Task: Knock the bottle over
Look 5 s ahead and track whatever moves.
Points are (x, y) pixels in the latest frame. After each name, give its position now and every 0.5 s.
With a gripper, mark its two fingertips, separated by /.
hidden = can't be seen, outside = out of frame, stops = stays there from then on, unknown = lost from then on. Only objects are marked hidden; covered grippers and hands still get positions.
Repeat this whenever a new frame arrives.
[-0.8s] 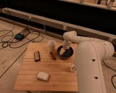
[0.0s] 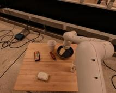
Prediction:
dark blue bowl: (65, 52) (65, 52) (65, 52) (65, 52) (67, 52) (69, 51) stops
robot's right gripper: (61, 55)/(67, 49) (61, 55)/(67, 49) (61, 55)/(67, 49) (61, 55)/(67, 49) (64, 55)/(71, 49) (69, 55)/(76, 50) (70, 56)/(77, 51) (72, 58)/(79, 53) (72, 59)/(78, 53) (74, 62)/(80, 56) (76, 63)/(83, 56)

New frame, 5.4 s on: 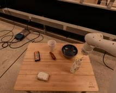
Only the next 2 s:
small white bottle: (76, 66) (76, 66) (82, 61) (88, 58) hidden
robot's right gripper: (77, 62)/(85, 56) (77, 61)/(85, 55) (77, 61)/(85, 54) (78, 60)/(86, 53) (78, 59)/(86, 52)

